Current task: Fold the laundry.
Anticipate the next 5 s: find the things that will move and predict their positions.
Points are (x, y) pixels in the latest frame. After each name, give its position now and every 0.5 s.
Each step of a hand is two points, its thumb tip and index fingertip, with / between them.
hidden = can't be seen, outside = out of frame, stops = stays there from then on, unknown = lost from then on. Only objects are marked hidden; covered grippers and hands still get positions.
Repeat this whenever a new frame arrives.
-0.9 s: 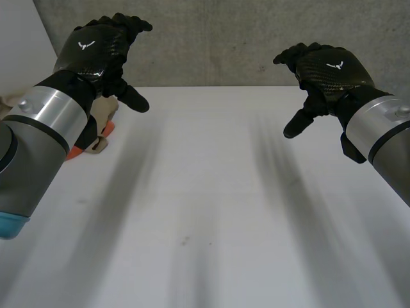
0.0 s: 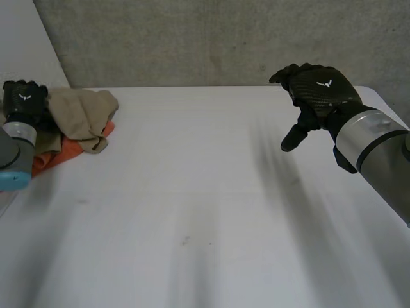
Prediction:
khaki shorts: (58, 122) (143, 178) (191, 208) (186, 197) (181, 187) (191, 195) (211, 214) (215, 218) (212, 212) (212, 200) (206, 179)
left robot hand: (56, 124)/(45, 89) (156, 179)/(168, 121) (207, 201)/(230, 137) (184, 175)/(199, 128) (161, 148)/(169, 120) (148, 145)/(155, 113) (143, 158)/(153, 105) (151, 244)/(164, 200) (162, 241)/(172, 198) (167, 221)/(176, 183) (162, 184)/(169, 163)
right robot hand: (285, 148)/(272, 80) (296, 139)/(284, 71) (292, 134)/(281, 72) (266, 134)/(251, 88) (240, 135)/(222, 103) (242, 153)/(219, 118) (263, 184)/(233, 134) (318, 225)/(273, 178) (315, 238)/(271, 199) (295, 222)/(266, 194) (291, 179)/(273, 163)

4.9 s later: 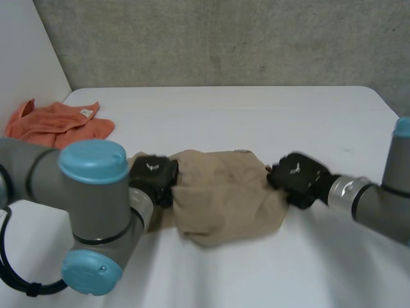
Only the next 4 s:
khaki shorts: (208, 194) (199, 122) (192, 72) (193, 112) (193, 152) (192, 160) (194, 156) (200, 156) (208, 160)
left robot hand: (168, 203)/(174, 182) (140, 109)/(146, 87) (119, 48)/(124, 24) (124, 119)/(130, 89) (128, 190)/(136, 153) (145, 223)/(153, 187) (160, 202)/(164, 168) (149, 176)/(156, 146) (122, 153)/(137, 130)
right robot hand: (290, 200)/(272, 183) (292, 94)/(277, 82) (291, 23)/(280, 14) (279, 89)/(269, 76) (266, 154)/(258, 138) (262, 171)/(254, 153) (260, 173)/(251, 154) (277, 156)/(263, 136) (306, 127)/(286, 108)

